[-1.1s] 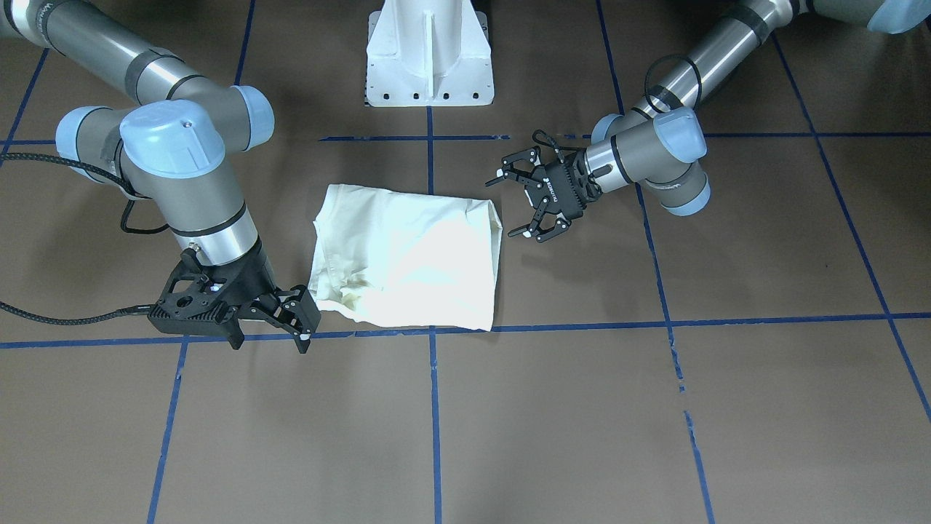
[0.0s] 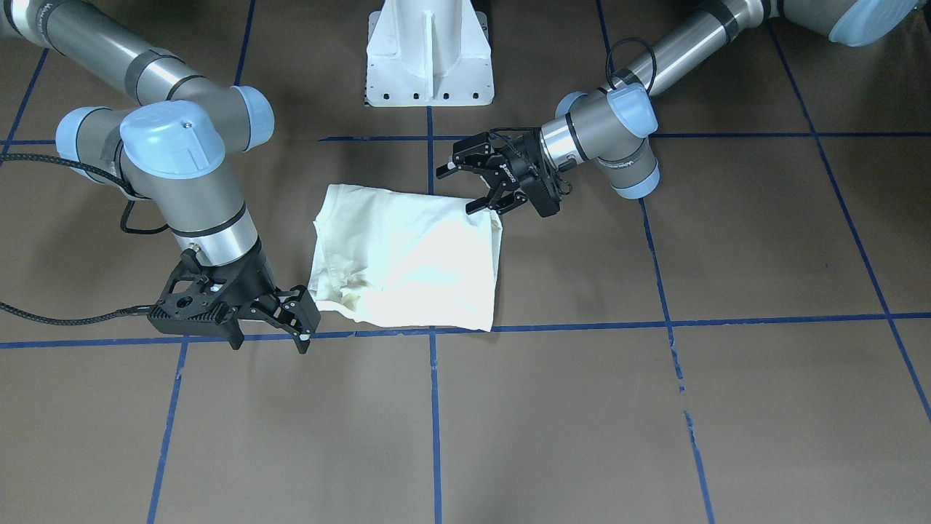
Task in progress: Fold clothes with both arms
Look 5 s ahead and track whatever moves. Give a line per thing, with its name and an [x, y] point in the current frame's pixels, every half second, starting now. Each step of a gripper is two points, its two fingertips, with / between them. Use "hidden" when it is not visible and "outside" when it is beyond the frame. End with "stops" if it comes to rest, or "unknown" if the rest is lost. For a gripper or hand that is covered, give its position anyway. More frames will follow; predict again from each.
robot's left gripper: [464, 210]/[436, 177] [477, 216]/[450, 186] [479, 217]/[452, 189] [476, 212]/[448, 183] [488, 221]/[451, 195] [584, 225]/[530, 204] [799, 238]/[726, 218] outside/[893, 222] outside outside outside
robot's right gripper: [304, 350]/[243, 346] [304, 349]/[243, 346] [303, 350]/[242, 346] [300, 348]/[239, 345] [255, 350]/[189, 349] [74, 331]/outside outside outside outside outside outside

